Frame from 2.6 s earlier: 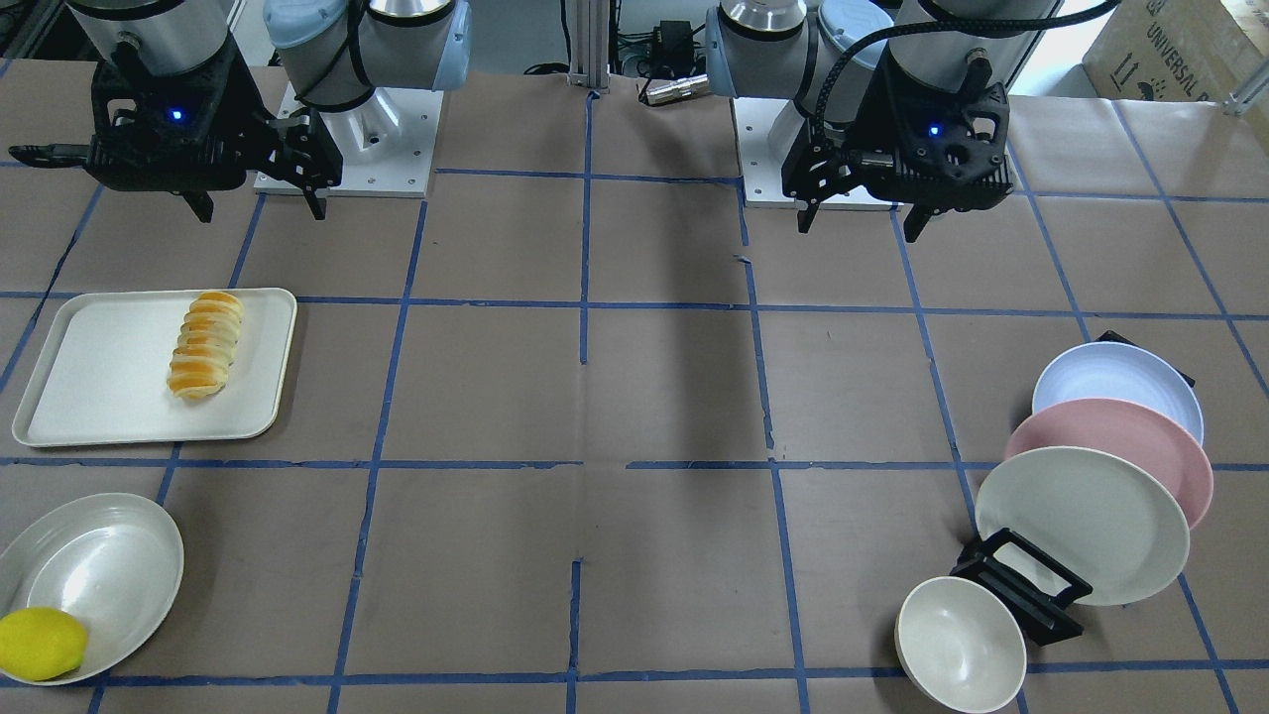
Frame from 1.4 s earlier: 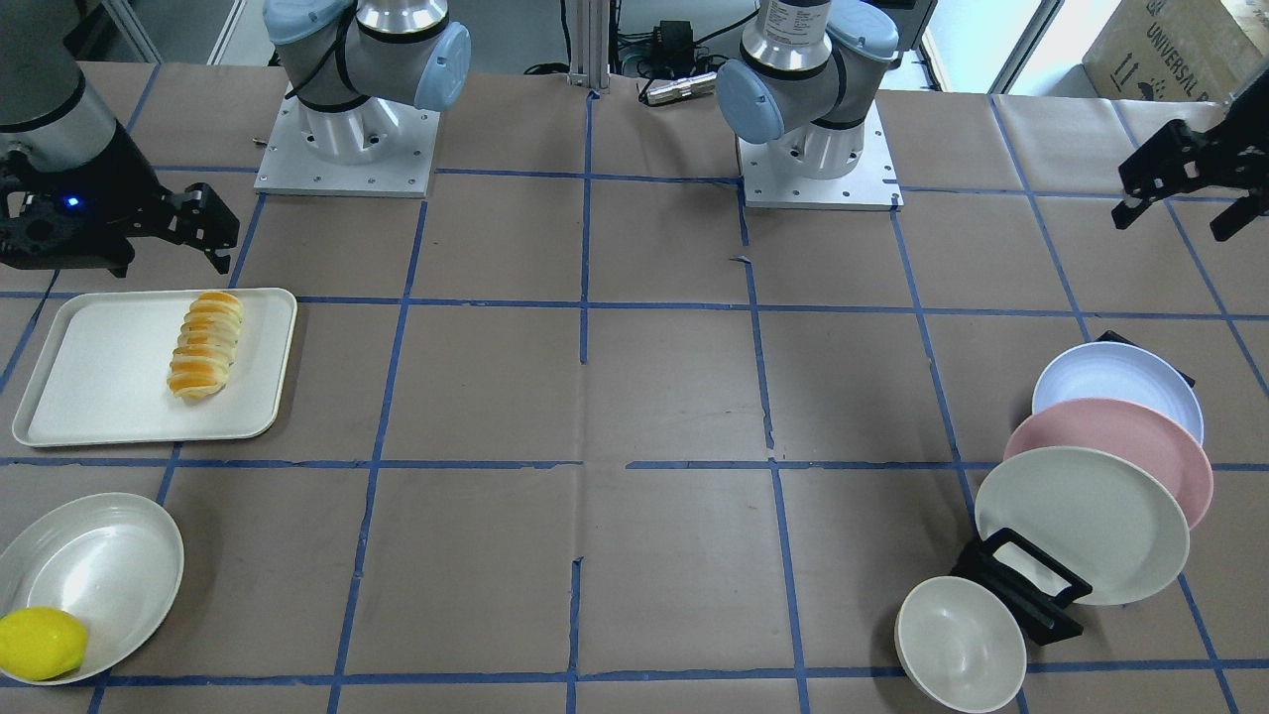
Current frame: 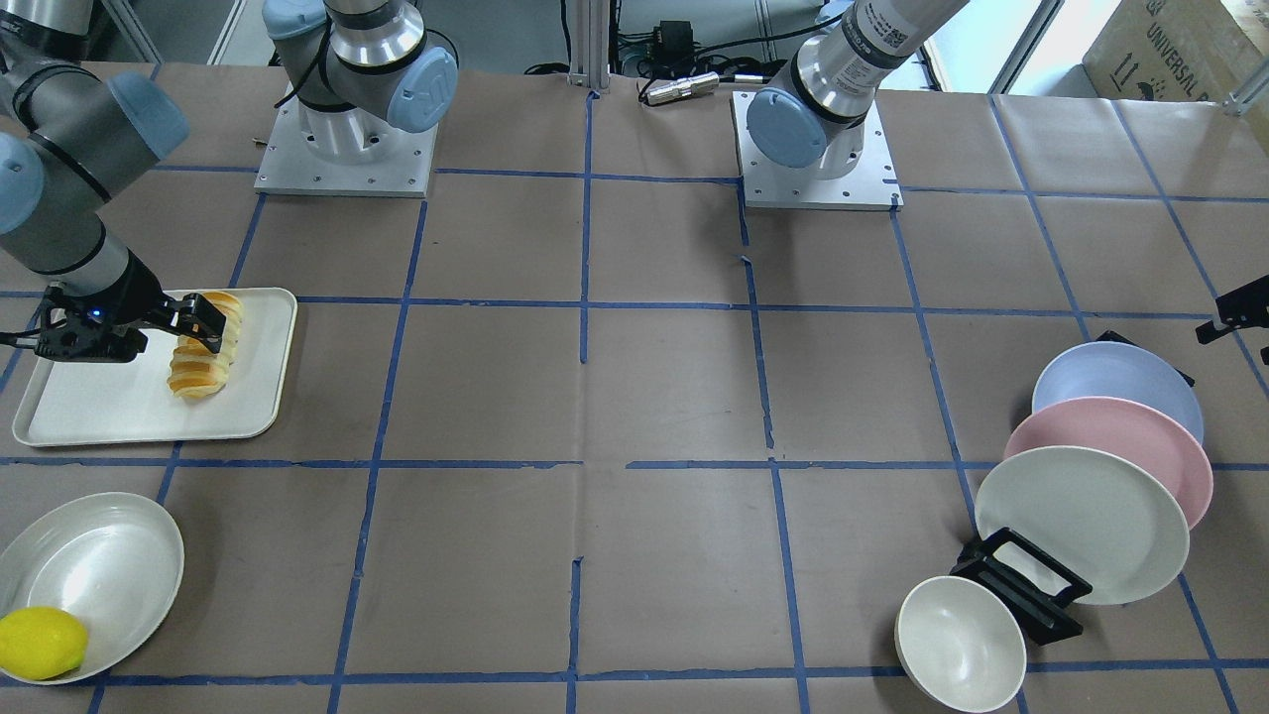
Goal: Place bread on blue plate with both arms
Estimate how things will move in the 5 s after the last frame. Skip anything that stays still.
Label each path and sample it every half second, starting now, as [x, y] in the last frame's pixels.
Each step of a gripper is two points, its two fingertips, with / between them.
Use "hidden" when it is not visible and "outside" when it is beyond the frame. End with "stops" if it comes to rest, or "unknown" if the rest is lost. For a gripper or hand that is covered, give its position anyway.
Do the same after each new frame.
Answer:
striped yellow bread loaf: [204, 343] [204, 343] [192, 344] [179, 344] [164, 339] [130, 277] [141, 233] [195, 221] [249, 209] [294, 213] [337, 221]
light blue plate: [1116, 399] [1116, 399] [1115, 397] [1114, 394] [1114, 393] [1145, 383] [1158, 356] [1143, 319] [1127, 283] [991, 309] [824, 351]
robot's left gripper: [1263, 356]/[1203, 337] [1227, 409]/[1170, 387] [1216, 430]/[1162, 408] [1202, 438]/[1158, 419] [1182, 434]/[1171, 429] [1223, 419]/[1218, 417] [1266, 362]/[1262, 360] outside [1238, 297]/[1233, 294] [1105, 334]/[1099, 331] [879, 369]/[873, 367]
robot's right gripper: [215, 347]/[146, 346] [236, 345]/[170, 343] [234, 346]/[179, 343] [209, 348]/[192, 347] [173, 342]/[164, 341] [146, 289]/[137, 288] [93, 193]/[83, 192] [110, 169]/[99, 168] [243, 202]/[232, 202] [360, 236]/[349, 237] [382, 231]/[371, 231]

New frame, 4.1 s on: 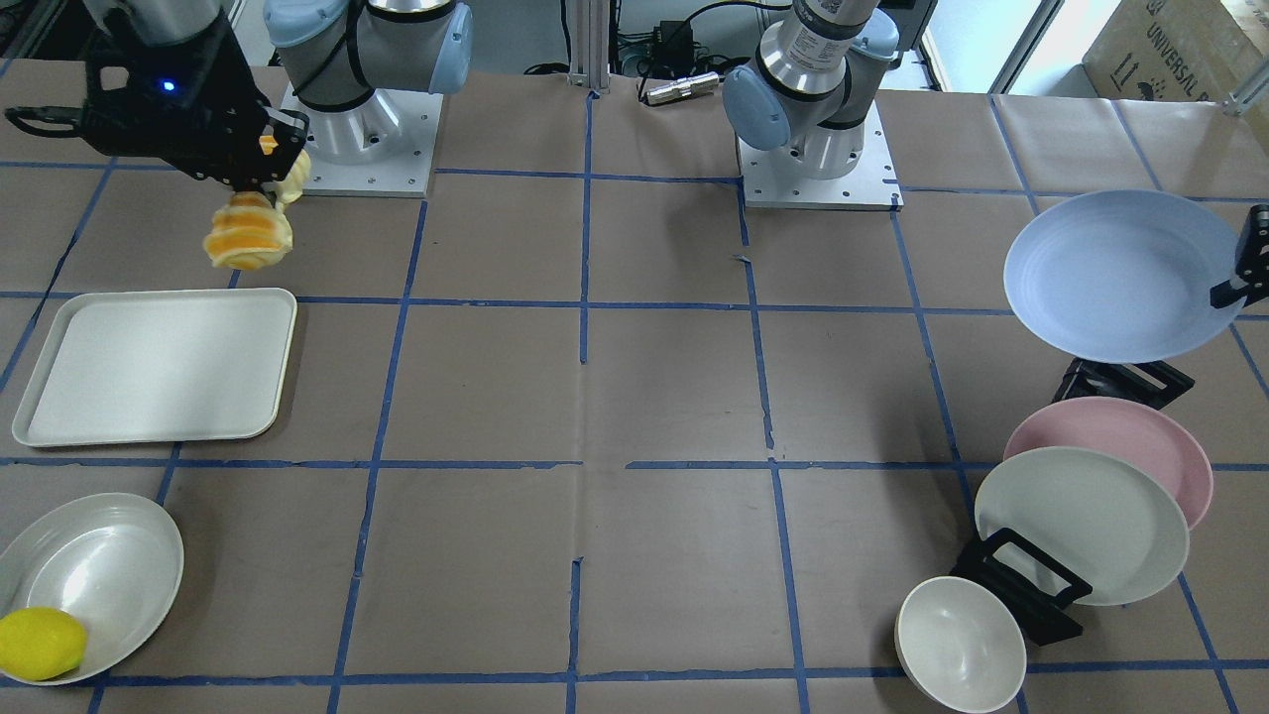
striped yellow bread loaf: [260, 206] [303, 214] [345, 222] [379, 232] [386, 245] [393, 259] [428, 296] [489, 353] [549, 411] [576, 430] [587, 435]
light blue plate: [1124, 276] [957, 318] [789, 360] [658, 396] [629, 414] [599, 432] [585, 440] stops
robot's left gripper: [1220, 304]/[1214, 301] [1058, 341]/[1053, 338] [842, 377]/[837, 374] [720, 427]/[715, 424] [657, 446]/[651, 444] [664, 458]/[641, 449] [783, 423]/[709, 401] [869, 314]/[780, 296] [889, 290]/[795, 274] stops
robot's right gripper: [272, 209]/[260, 209] [373, 240]/[363, 242] [382, 228]/[371, 228] [386, 223]/[375, 221] [396, 225]/[386, 224] [399, 246]/[389, 245] [428, 277]/[418, 277] [493, 349]/[483, 349] [552, 410]/[544, 410] [580, 429]/[572, 430] [589, 431]/[573, 432]

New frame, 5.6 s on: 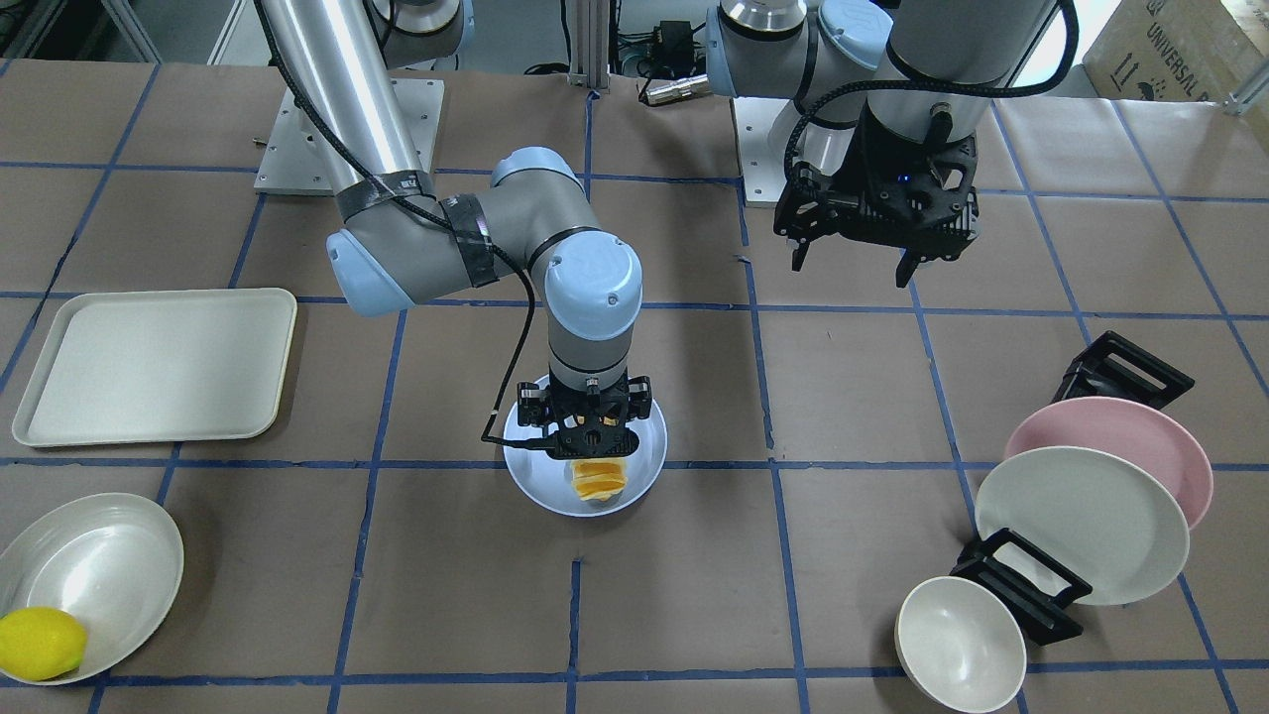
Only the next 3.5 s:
robot's left gripper: [896, 281]/[801, 266] [898, 279]/[803, 264] [907, 271]/[810, 260] [911, 247]/[815, 242] [909, 246]/[812, 240] stops
robot's right gripper: [614, 424]/[548, 428] [607, 416]/[530, 419] [564, 385]/[476, 383] [448, 311]/[346, 305] [303, 253]/[188, 234] [316, 211]/[204, 194] [348, 239]/[250, 224] [370, 237]/[272, 229]

